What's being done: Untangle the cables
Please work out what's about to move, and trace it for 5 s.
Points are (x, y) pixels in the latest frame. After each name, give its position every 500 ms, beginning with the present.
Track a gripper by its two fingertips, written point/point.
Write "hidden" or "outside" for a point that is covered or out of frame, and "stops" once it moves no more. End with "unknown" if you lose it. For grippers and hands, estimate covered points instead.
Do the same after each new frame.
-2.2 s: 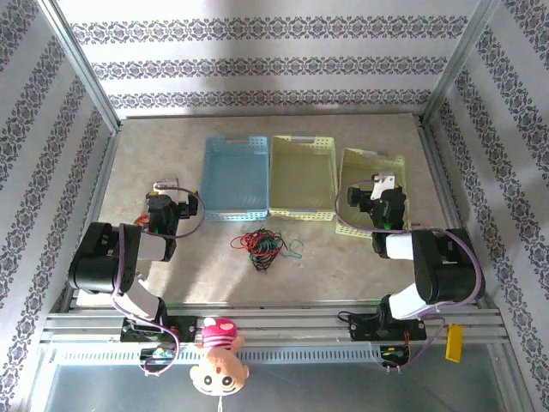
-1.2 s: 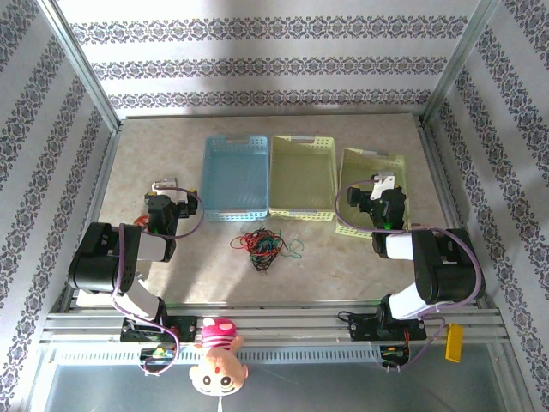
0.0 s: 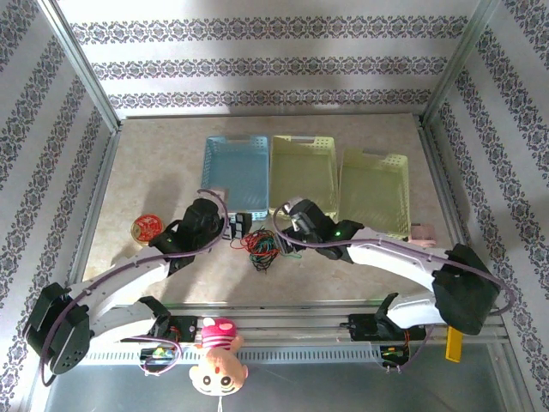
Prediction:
green cable: (290, 247) (290, 247) (290, 247) (293, 239) (302, 222) (306, 214) (293, 211) (292, 204) (292, 199) (292, 193) (287, 185)
robot's left gripper: (218, 210)/(247, 215) (250, 232)/(274, 248) (262, 233)/(282, 250) (269, 236)/(280, 245) (280, 236)/(282, 238) (273, 225)/(286, 236) (279, 208)/(293, 222) (253, 181)/(266, 183) (273, 193)/(279, 192) (278, 185)/(278, 185) (254, 172)/(254, 172)
robot's right gripper: (281, 236)/(302, 226) (285, 247)/(305, 239) (297, 248)/(307, 245) (302, 239)/(302, 239) (316, 215)/(316, 215) (323, 211)/(323, 211) (299, 219)/(299, 219) (304, 211)/(304, 211) (302, 207)/(302, 207) (301, 205)/(301, 205) (328, 193)/(328, 193)

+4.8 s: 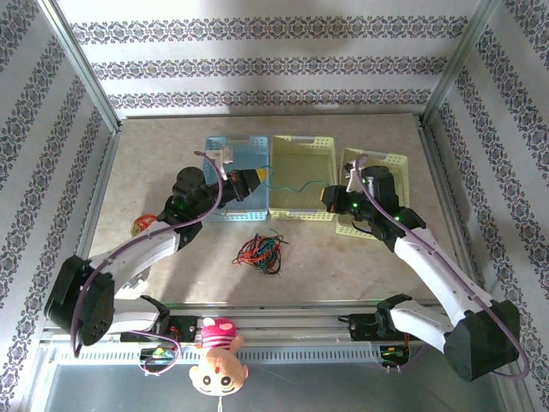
green cable: (290, 184) (275, 184) (236, 174) (226, 172) (230, 173) (236, 179) stops
green cable: (268, 246) (268, 246) (268, 246) (268, 246) (268, 246) (268, 246) (268, 246) (268, 246) (269, 246) (270, 244) (276, 231)
green cable: (266, 258) (266, 258) (266, 258) (266, 258) (266, 258) (266, 258) (266, 258) (266, 258) (266, 257) (266, 253) (271, 242)
robot's left gripper: (264, 172)/(264, 172) (245, 180)/(245, 180) (216, 180)/(216, 180) (199, 181)/(199, 181) (207, 180)/(207, 180) (211, 181)/(226, 169) (234, 200)/(254, 204) (245, 233)/(262, 242) (250, 244)/(261, 250) (252, 247)/(257, 249) (254, 248)/(254, 248)
robot's right gripper: (323, 193)/(323, 193) (325, 194)/(325, 194) (319, 194)/(328, 197) (324, 192)/(339, 198) (324, 198)/(339, 203) (297, 214)/(312, 215) (275, 232)/(288, 231) (269, 234)/(282, 232) (271, 238)/(276, 236) (279, 229)/(279, 229) (287, 208)/(287, 208)

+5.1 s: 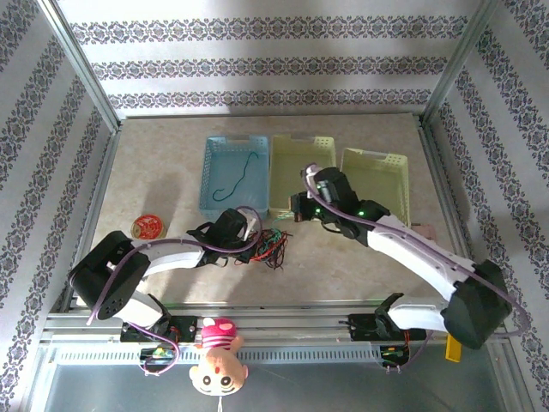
green cable: (277, 229) (300, 206) (302, 205) (304, 204) (305, 204) (308, 199) (314, 203) (309, 209) (292, 211) (289, 213) (287, 214)
green cable: (271, 240) (277, 231) (278, 231) (278, 232) (279, 233) (279, 235) (276, 238) (272, 243) (270, 247) stops
red cable: (262, 250) (263, 246) (264, 246) (265, 245) (266, 244) (271, 244) (273, 243) (268, 243) (261, 249) stops
black cable: (271, 247) (276, 235) (276, 235) (277, 235) (277, 235) (279, 238) (278, 238) (271, 239) (267, 241) stops
robot's left gripper: (255, 248)/(255, 248) (256, 246)/(256, 246) (251, 245)/(258, 248) (263, 218)/(277, 228) (297, 227)/(305, 235) (304, 220)/(304, 220) (287, 219)/(287, 219) (271, 226)/(271, 226) (268, 231)/(268, 231) (265, 233)/(265, 233) (263, 235)/(263, 235)
robot's right gripper: (292, 201)/(292, 201) (330, 168)/(330, 168) (346, 169)/(346, 169) (314, 178)/(314, 178) (321, 169)/(321, 169) (337, 173)/(337, 173) (365, 187)/(365, 187) (363, 190)/(368, 196) (289, 214)/(309, 213) (269, 233)/(288, 227) (270, 240)/(288, 233)

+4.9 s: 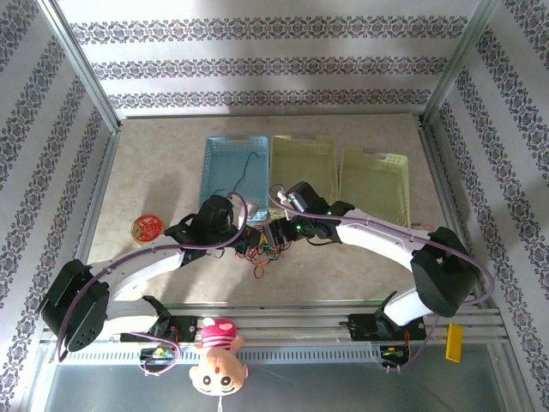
green cable: (287, 214) (287, 214) (286, 213) (286, 212) (283, 215) (283, 216) (283, 225) (281, 228) (273, 211) (246, 179) (243, 172)
red cable: (260, 251) (259, 252) (257, 256) (259, 257) (259, 258) (260, 258) (266, 263) (270, 266) (269, 261) stops
black cable: (266, 244) (265, 245) (259, 251) (260, 251) (260, 253) (260, 254) (263, 259) (267, 259) (266, 252) stops
robot's left gripper: (262, 236)/(262, 236) (264, 232)/(264, 232) (268, 227)/(268, 227) (265, 229)/(265, 229) (264, 236)/(264, 236) (264, 239)/(264, 239) (260, 256)/(260, 256) (258, 250)/(258, 250) (253, 229)/(253, 229) (245, 191)/(245, 191) (226, 179)/(243, 183)
robot's right gripper: (268, 236)/(287, 230) (271, 249)/(288, 241) (289, 244)/(299, 243) (288, 238)/(306, 237) (272, 245)/(290, 237) (277, 239)/(277, 239) (285, 243)/(286, 243) (292, 241)/(292, 241) (294, 241)/(298, 240) (292, 216)/(312, 215) (299, 214)/(320, 214)

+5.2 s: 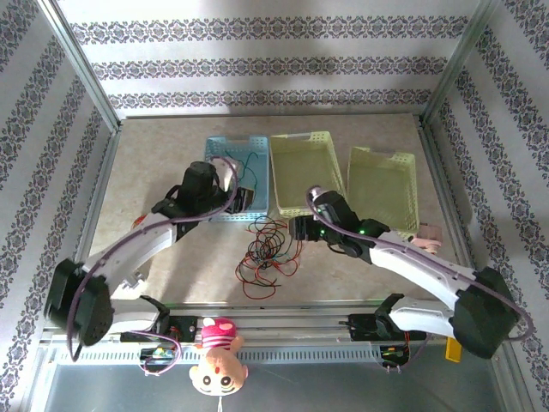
green cable: (279, 256) (279, 256) (279, 256) (282, 251) (288, 243) (291, 229) (292, 220) (278, 223) (272, 226) (268, 226) (265, 224)
robot's left gripper: (232, 183)/(250, 192) (245, 232)/(259, 243) (257, 247)/(270, 259) (263, 248)/(274, 259) (270, 248)/(278, 255) (272, 248)/(279, 254) (271, 220)/(279, 228) (260, 213)/(268, 217) (253, 216)/(261, 219) (251, 214)/(259, 216) (253, 214)/(257, 216)
robot's right gripper: (292, 225)/(312, 222) (281, 255)/(294, 252) (282, 260)/(290, 257) (287, 251)/(287, 251) (311, 228)/(311, 228) (332, 220)/(332, 220) (308, 228)/(308, 228) (292, 225)/(292, 225) (290, 224)/(290, 224) (285, 227)/(285, 227) (284, 223)/(284, 223)

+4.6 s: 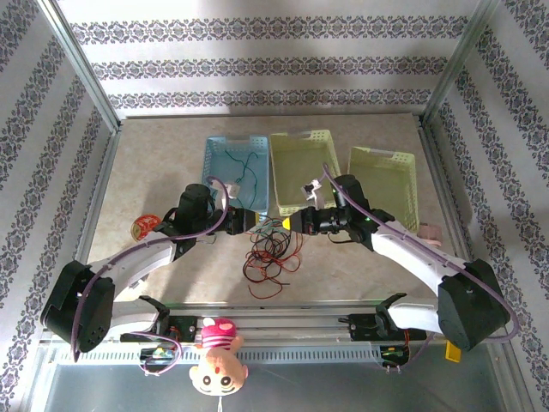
green cable: (268, 226) (264, 224) (260, 217) (249, 199) (241, 192) stops
black cable: (269, 250) (269, 250) (269, 250) (269, 250) (269, 250) (269, 250) (269, 250) (270, 250) (274, 248) stops
robot's left gripper: (251, 214)/(259, 216) (253, 215)/(257, 215) (254, 202)/(254, 202) (255, 180)/(255, 180) (223, 157)/(239, 157) (196, 183)/(217, 183) (229, 224)/(246, 229) (240, 237)/(256, 244) (251, 240)/(265, 247) (263, 247)/(263, 247) (255, 240)/(257, 241)
robot's right gripper: (284, 225)/(284, 225) (284, 223)/(284, 223) (282, 222)/(282, 222) (268, 208)/(268, 208) (253, 205)/(253, 205) (246, 195)/(257, 197) (264, 232)/(275, 230) (268, 241)/(274, 239) (271, 229)/(271, 229) (275, 216)/(275, 216) (279, 231)/(279, 231)

